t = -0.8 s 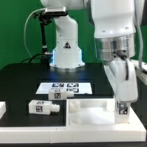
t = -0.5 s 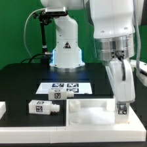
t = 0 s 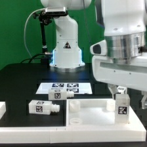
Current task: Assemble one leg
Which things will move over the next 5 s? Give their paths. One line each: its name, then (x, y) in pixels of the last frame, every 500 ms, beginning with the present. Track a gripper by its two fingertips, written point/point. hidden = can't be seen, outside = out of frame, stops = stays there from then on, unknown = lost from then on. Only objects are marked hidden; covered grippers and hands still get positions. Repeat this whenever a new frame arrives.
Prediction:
gripper: (118, 101)/(139, 107) (111, 103)/(139, 104) (114, 105)/(129, 105) (114, 104)/(124, 107) (117, 103)/(122, 108) (110, 103)/(131, 108) (106, 105)/(134, 106) (107, 106)/(135, 104) (113, 105)/(141, 103) (119, 104)/(134, 104) (117, 104)/(127, 106)

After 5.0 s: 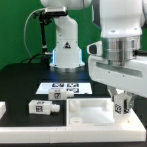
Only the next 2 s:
gripper: (117, 104)/(127, 106) (120, 103)/(123, 108) (122, 103)/(121, 108) (124, 101)/(122, 110) (128, 79)/(128, 88)

